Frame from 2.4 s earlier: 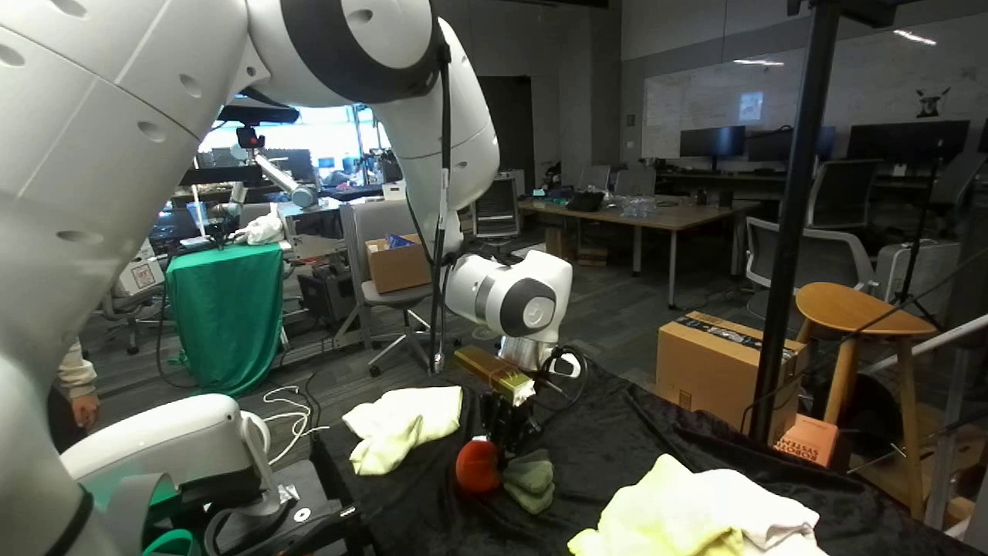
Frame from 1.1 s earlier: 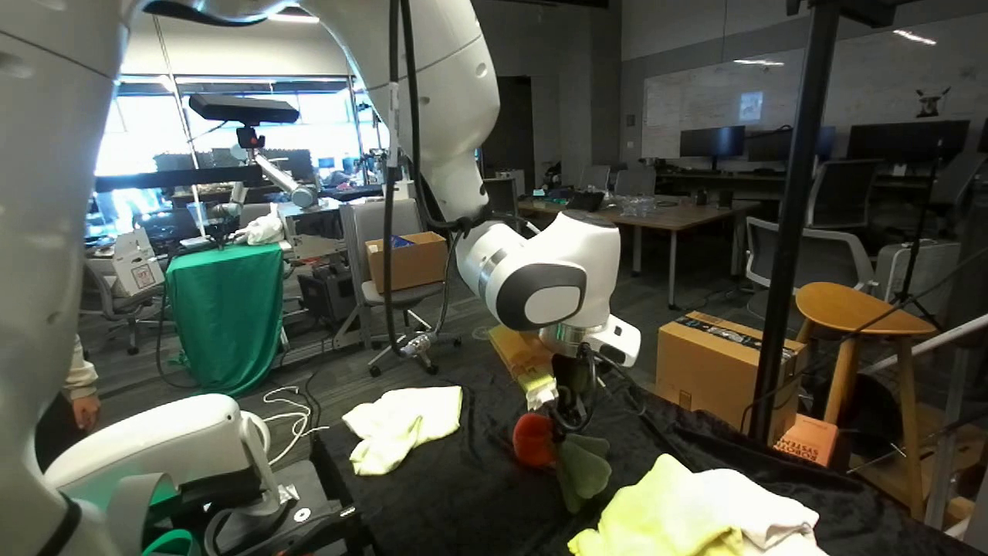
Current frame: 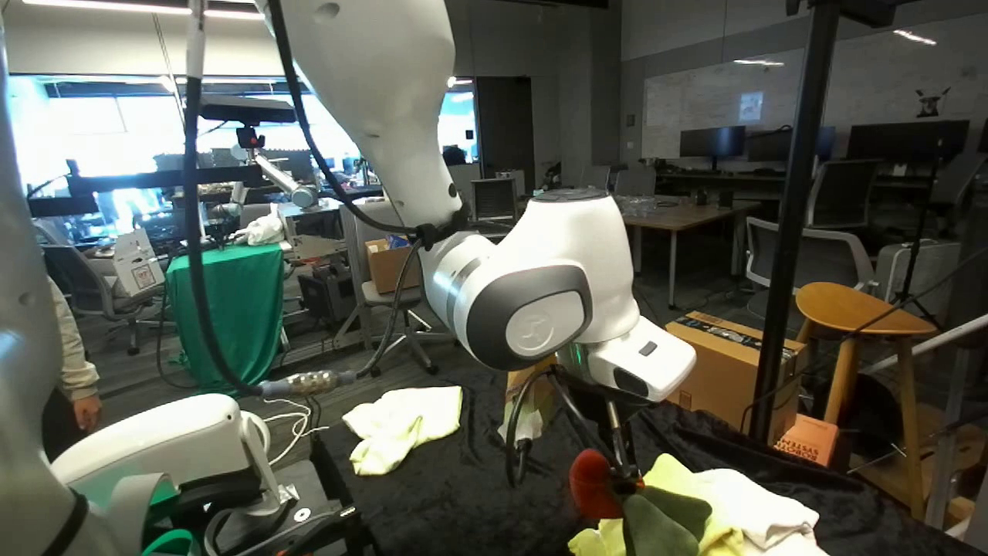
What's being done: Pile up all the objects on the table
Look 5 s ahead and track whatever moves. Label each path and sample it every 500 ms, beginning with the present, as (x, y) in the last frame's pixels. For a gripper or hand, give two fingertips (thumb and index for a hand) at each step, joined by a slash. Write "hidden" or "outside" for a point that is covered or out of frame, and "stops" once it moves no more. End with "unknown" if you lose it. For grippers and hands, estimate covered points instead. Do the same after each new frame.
red plush radish with green leaves: (636, 507) (669, 532) (676, 539) (676, 553) hidden hidden (662, 553) stops
human hand: (99, 414)/(90, 429) (98, 417)/(89, 434) (100, 418)/(93, 435) (100, 416)/(92, 432) (98, 414)/(88, 429) (99, 414)/(90, 430) (99, 414)/(90, 431) outside outside outside (71, 397)/(66, 411)
gripper: (625, 487)/(623, 479) (676, 530)/(675, 521) (673, 521)/(674, 514) outside outside outside outside/(711, 542) (694, 534)/(695, 489) (621, 437)/(605, 412) (549, 398)/(525, 386) (499, 391)/(466, 386)

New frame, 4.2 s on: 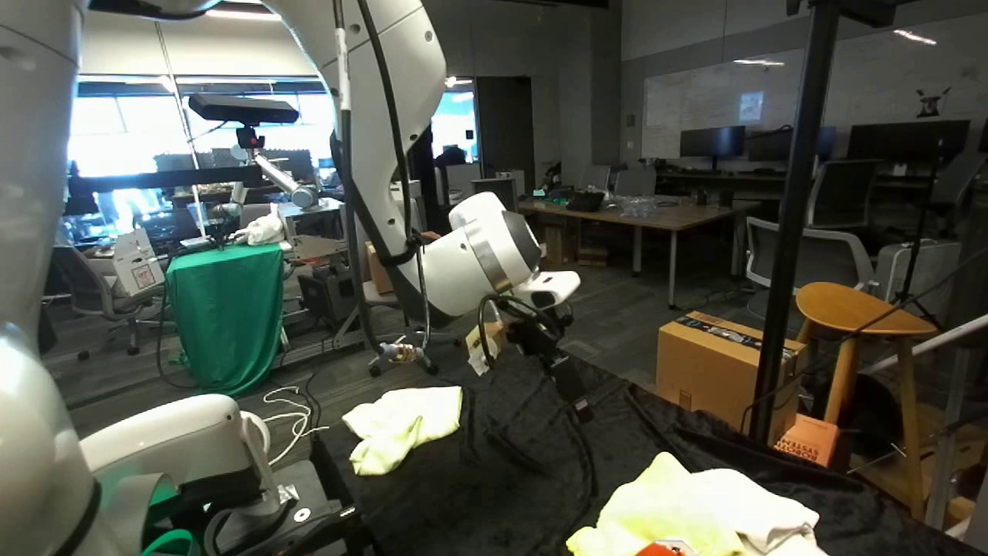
human hand: outside outside (71, 397)/(66, 411) outside outside (76, 375)/(71, 391) (77, 378)/(73, 394) (76, 377)/(71, 392) (76, 375)/(71, 391) (82, 380)/(76, 394) (82, 389)/(74, 405)
gripper: (587, 417)/(568, 397) (527, 391)/(499, 382) (482, 391)/(447, 387) (451, 388)/(410, 385) (448, 395)/(408, 391) (430, 408)/(391, 401) (421, 404)/(384, 395) (422, 408)/(385, 398) (416, 415)/(389, 408) (406, 414)/(401, 412) (418, 400)/(414, 398)

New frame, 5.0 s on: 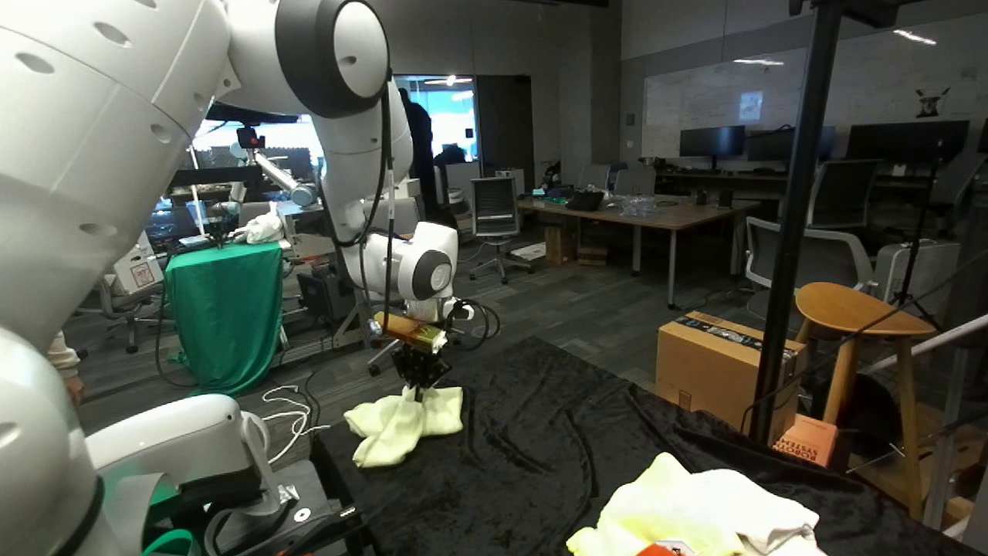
pale yellow cloth: (403, 423) (444, 411) (485, 399) (536, 410) (607, 412) (603, 417) (602, 442) (647, 458) (654, 511) (652, 520) (650, 520)
gripper: (418, 400)/(414, 398) (452, 378)/(449, 376) (493, 362)/(490, 360) (535, 362)/(533, 359) (606, 352)/(603, 348) (593, 348)/(593, 345) (596, 369)/(596, 366) (642, 374)/(643, 370) (673, 394)/(679, 375) (643, 402)/(649, 365) (575, 393)/(568, 363)

